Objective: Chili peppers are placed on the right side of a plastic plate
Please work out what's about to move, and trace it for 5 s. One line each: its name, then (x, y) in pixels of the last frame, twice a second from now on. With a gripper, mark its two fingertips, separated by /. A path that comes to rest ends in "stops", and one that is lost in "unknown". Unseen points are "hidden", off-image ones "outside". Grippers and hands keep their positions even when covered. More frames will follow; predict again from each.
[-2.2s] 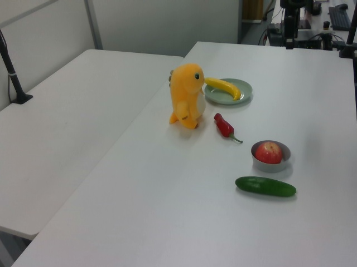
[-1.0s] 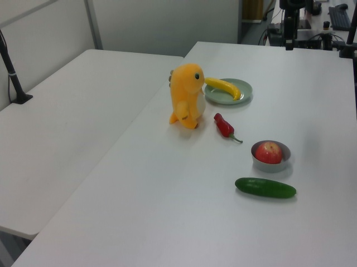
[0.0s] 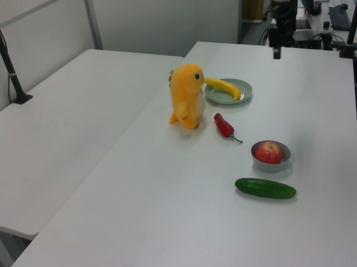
red chili pepper: (225, 127) (225, 127) (225, 127) (225, 127) (225, 127) (225, 127) (225, 127) (227, 126) (238, 110) (242, 86) (244, 66)
gripper: (288, 47)/(277, 58) (269, 57)/(252, 66) (250, 73)/(230, 80) (237, 96)/(215, 101) (232, 113)/(211, 117) (232, 121)/(211, 126) (230, 125)/(216, 129) (229, 125)/(220, 128) (240, 109)/(230, 113) (245, 82)/(237, 87) (246, 63)/(240, 68)

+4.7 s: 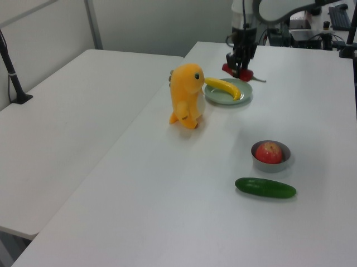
red chili pepper: (240, 73) (245, 61) (246, 55) (242, 55) (237, 66) (238, 73) stops
gripper: (244, 72)/(237, 77) (250, 60)/(246, 65) (251, 53)/(249, 58) (246, 54)/(244, 59) (241, 65)/(239, 71) (242, 70)/(240, 77) (244, 65)/(240, 77) (241, 53)/(236, 66) (239, 54)/(232, 65) (253, 49)/(244, 61) (270, 54)/(263, 67)

